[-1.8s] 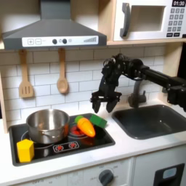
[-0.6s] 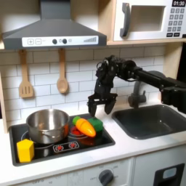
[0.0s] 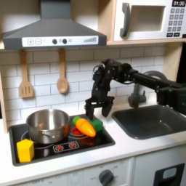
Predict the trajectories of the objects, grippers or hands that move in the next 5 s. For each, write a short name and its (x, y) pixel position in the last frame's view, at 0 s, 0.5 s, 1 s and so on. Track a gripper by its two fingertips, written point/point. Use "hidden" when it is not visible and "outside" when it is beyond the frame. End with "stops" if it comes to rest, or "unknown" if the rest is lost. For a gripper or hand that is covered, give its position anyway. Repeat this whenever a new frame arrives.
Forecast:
green block: (95, 124) (95, 124) (95, 125) (95, 125) (94, 125) (96, 125) (98, 124) (106, 124) (113, 123) (117, 120) (118, 118)
orange toy carrot: (85, 127) (85, 127) (80, 128) (78, 128) (78, 128) (80, 128) (82, 128) (84, 127) stops
gripper: (91, 117)/(103, 114) (90, 117)/(102, 115) (87, 123)/(100, 120) (88, 126)/(100, 123) (88, 125)/(101, 123) (90, 126)/(103, 123) (92, 126)/(102, 124) (100, 126)/(110, 124) (109, 125)/(119, 123) (112, 123)/(121, 121) (113, 120)/(123, 118)

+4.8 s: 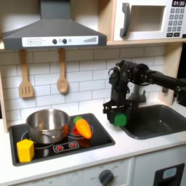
green block: (119, 118) (118, 118) (117, 122) (116, 128) (117, 128) (117, 128) (117, 128) (117, 128) (117, 126) (119, 122) (117, 118)
gripper: (113, 120)/(123, 118) (112, 121)/(122, 119) (111, 124)/(121, 122) (109, 126)/(123, 123) (110, 125)/(124, 123) (110, 125)/(124, 124) (111, 129)/(124, 127) (111, 130)/(121, 128) (112, 127)/(122, 125) (112, 123)/(122, 122) (112, 120)/(122, 120)

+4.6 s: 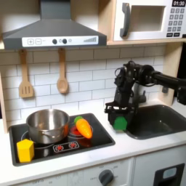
green block: (119, 121) (117, 117) (115, 112) (114, 108) (113, 107) (113, 106) (113, 111) (114, 114) (119, 128) stops
gripper: (113, 122)/(123, 122) (112, 119)/(122, 119) (109, 113)/(119, 112) (107, 109)/(117, 107) (106, 105)/(116, 105) (107, 105)/(116, 106) (108, 108)/(117, 111) (108, 108)/(117, 112) (108, 108)/(120, 114) (105, 105)/(118, 109) (109, 111)/(123, 111)

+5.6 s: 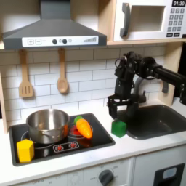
green block: (119, 128) (119, 128) (119, 128) (119, 128) (119, 128) (118, 128) (117, 126) (115, 126) stops
gripper: (114, 115)/(128, 113) (117, 121)/(130, 119) (117, 124)/(130, 121) (117, 126)/(129, 123) (116, 128)/(128, 125) (118, 129)/(125, 127) (116, 128)/(122, 126) (114, 127)/(121, 126) (111, 126)/(124, 124) (109, 121)/(123, 119) (104, 115)/(118, 112)

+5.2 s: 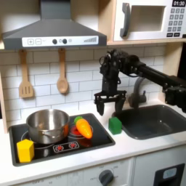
orange toy carrot: (83, 127) (83, 127) (83, 127) (83, 127) (83, 127) (83, 127) (84, 128) (98, 130) (106, 130) stops
steel pot: (48, 126) (48, 126) (48, 126) (48, 126) (48, 126) (48, 126) (48, 126) (53, 128) (60, 130) (68, 129) (73, 128)
gripper: (102, 113)/(116, 110) (93, 108)/(107, 106) (83, 110)/(97, 108) (72, 109)/(86, 107) (68, 113)/(81, 111) (66, 116)/(79, 114) (67, 120)/(79, 118) (72, 126)/(75, 125) (79, 126)/(79, 126) (90, 125)/(90, 124) (91, 120)/(99, 118)

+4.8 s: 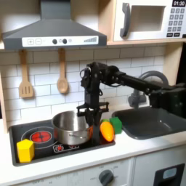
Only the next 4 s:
gripper: (92, 123)/(95, 122) (91, 115)/(104, 112) (101, 104)/(115, 100) (112, 96)/(127, 91) (115, 85)/(129, 81) (118, 71)/(132, 67) (121, 57)/(136, 52) (122, 45)/(137, 40) (118, 34)/(133, 29)

